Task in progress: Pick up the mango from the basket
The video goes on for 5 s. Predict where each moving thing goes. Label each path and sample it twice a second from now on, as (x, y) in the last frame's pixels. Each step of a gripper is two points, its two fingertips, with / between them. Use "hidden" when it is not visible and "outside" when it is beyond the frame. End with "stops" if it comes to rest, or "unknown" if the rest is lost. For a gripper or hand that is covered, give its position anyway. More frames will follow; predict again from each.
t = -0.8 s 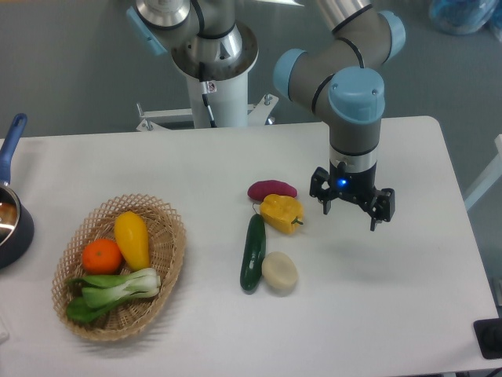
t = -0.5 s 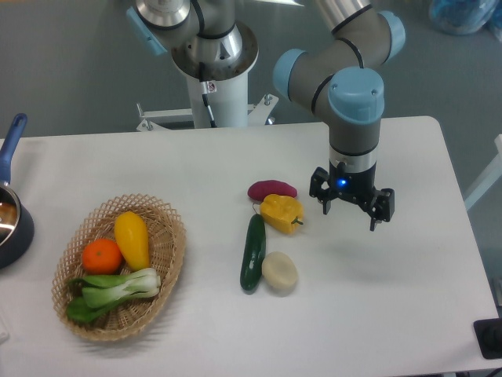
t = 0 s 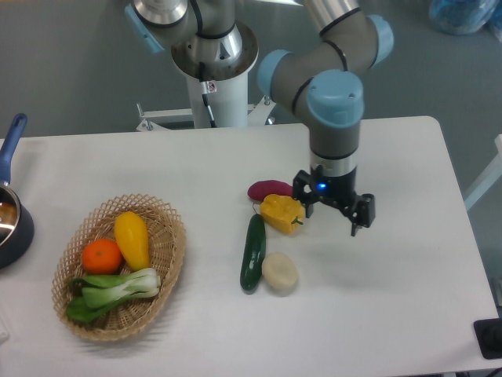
yellow mango: (133, 240) (133, 240) (133, 240) (133, 240) (133, 240) (133, 240) (135, 242) (139, 244) (143, 247) (208, 239) (274, 230)
gripper: (364, 229)/(321, 213) (301, 235)/(258, 222) (220, 235)/(178, 222) (166, 236)/(124, 231) (162, 240)/(120, 237) (156, 240)/(116, 237) (158, 239)/(119, 236) (154, 240)/(139, 240) (159, 239)/(143, 239) (220, 245)/(205, 247) (322, 228)/(306, 229)

